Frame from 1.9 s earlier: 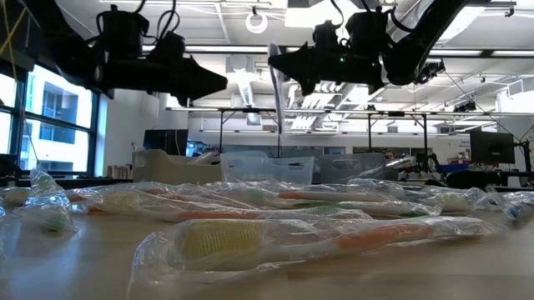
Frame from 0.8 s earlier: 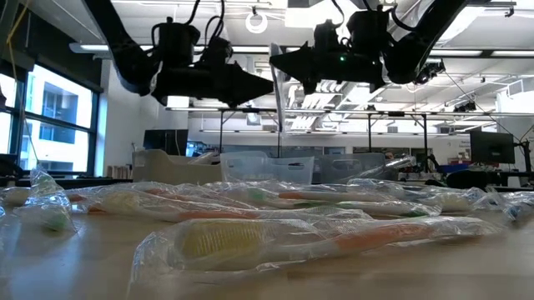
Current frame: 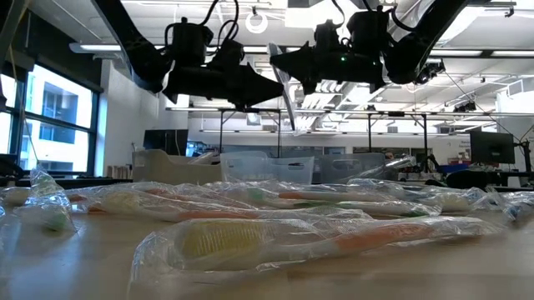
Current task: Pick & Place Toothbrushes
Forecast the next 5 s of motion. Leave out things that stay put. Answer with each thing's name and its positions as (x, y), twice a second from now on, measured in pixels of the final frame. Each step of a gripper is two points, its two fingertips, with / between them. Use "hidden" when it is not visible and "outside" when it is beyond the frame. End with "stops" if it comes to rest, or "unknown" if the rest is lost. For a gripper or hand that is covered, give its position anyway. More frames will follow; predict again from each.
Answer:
wrapped white toothbrush: (285, 88) (285, 87) (283, 85) (283, 85) (282, 86) (282, 88) (269, 92) (258, 111) (256, 127) (258, 137) (260, 151)
robot's left gripper: (283, 93)/(284, 88) (283, 92)/(284, 88) (289, 88)/(291, 84) (290, 88)/(291, 85) (290, 90)/(291, 88) (290, 92)/(290, 91) (281, 92)/(281, 91) (261, 114)/(261, 113) (259, 129)/(260, 128) (262, 135)/(263, 133) (264, 147)/(266, 146)
robot's right gripper: (272, 59)/(272, 59) (272, 58)/(271, 58) (271, 57)/(271, 57) (271, 57)/(271, 57) (271, 57)/(271, 58) (273, 51)/(271, 58) (305, 45)/(302, 58) (309, 81)/(310, 91) (304, 94)/(306, 103) stops

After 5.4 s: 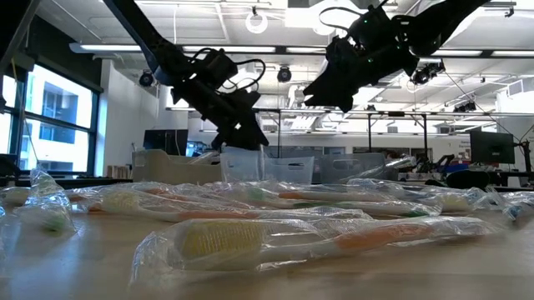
wrapped white toothbrush: (261, 166) (263, 182) stops
robot's left gripper: (261, 150)/(267, 144) (266, 139)/(274, 133) (270, 135)/(277, 129) (274, 132)/(275, 132) (273, 133)/(273, 133) (252, 118)/(252, 118) (228, 102)/(228, 102) (206, 84)/(206, 84) (195, 75)/(195, 75) (193, 81)/(193, 81) (193, 81)/(193, 81)
robot's right gripper: (304, 94)/(306, 103) (304, 94)/(306, 103) (304, 94)/(306, 103) (304, 95)/(306, 104) (306, 100)/(307, 105) (310, 102)/(310, 102) (340, 85)/(340, 85) (345, 91)/(345, 91) (347, 92)/(347, 92) (367, 104)/(367, 104) (380, 113)/(380, 113)

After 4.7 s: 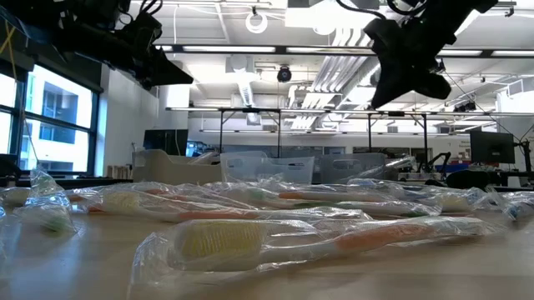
wrapped green toothbrush: (402, 191) (402, 191) (402, 191) (402, 191) (402, 191) (402, 191) (402, 191) (402, 191) (402, 191) (401, 191) (391, 186)
robot's right gripper: (374, 107)/(374, 108) (379, 114)/(379, 114) (384, 124)/(384, 124) (400, 169)/(401, 169) (397, 170)/(406, 172) (388, 180)/(407, 182) (398, 205)/(415, 205) (417, 205)/(418, 205) (416, 206)/(417, 206) (406, 204)/(407, 204) (396, 196)/(396, 196)

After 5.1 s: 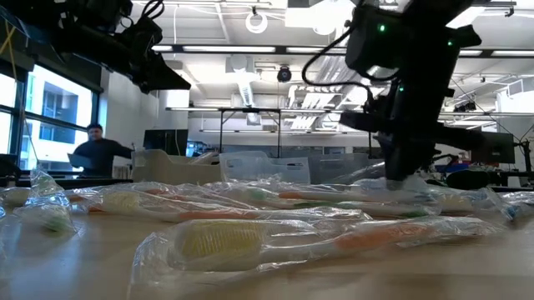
wrapped green toothbrush: (388, 185) (368, 155) (350, 125) (327, 76) (313, 62) (321, 81) (336, 101) (342, 120) (343, 139) stops
robot's right gripper: (391, 190)/(391, 190) (372, 156)/(373, 156) (355, 129)/(355, 129) (330, 76)/(330, 76) (314, 60)/(314, 60) (319, 84)/(319, 85) (351, 112)/(351, 112) (347, 129)/(347, 129) (346, 150)/(346, 150) stops

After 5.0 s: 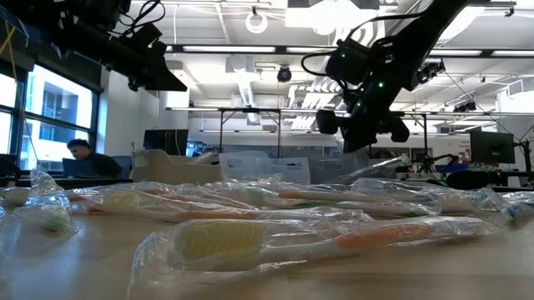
wrapped green toothbrush: (342, 142) (345, 150) (346, 173) (346, 176) stops
robot's left gripper: (187, 89)/(187, 89) (187, 89)/(187, 89) (187, 89)/(187, 89) (187, 89)/(187, 89) (187, 89)/(187, 89) (184, 97)/(184, 97) (182, 104)/(182, 104) (178, 113)/(178, 113) (179, 108)/(179, 108) (181, 121)/(181, 121) (178, 138)/(178, 138)
robot's right gripper: (346, 153)/(346, 153) (348, 159)/(348, 159) (350, 164)/(359, 165) (343, 133)/(349, 134) (330, 111)/(330, 111) (315, 90)/(315, 90) (329, 107)/(329, 107) stops

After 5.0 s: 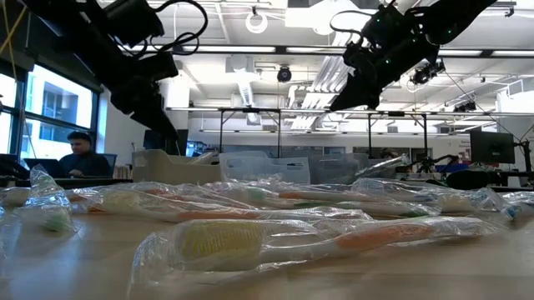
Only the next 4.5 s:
wrapped orange toothbrush: (173, 193) (173, 193) (173, 193) (173, 193) (173, 193) (173, 193) (175, 192) (161, 192) (143, 193) (165, 161)
robot's left gripper: (178, 138)/(178, 138) (189, 128)/(187, 129) (191, 126)/(189, 127) (202, 123)/(201, 123) (170, 169)/(163, 170) (152, 186)/(143, 189) (147, 199)/(137, 201) (119, 206)/(118, 206) (93, 196)/(92, 196) (127, 162)/(126, 162)

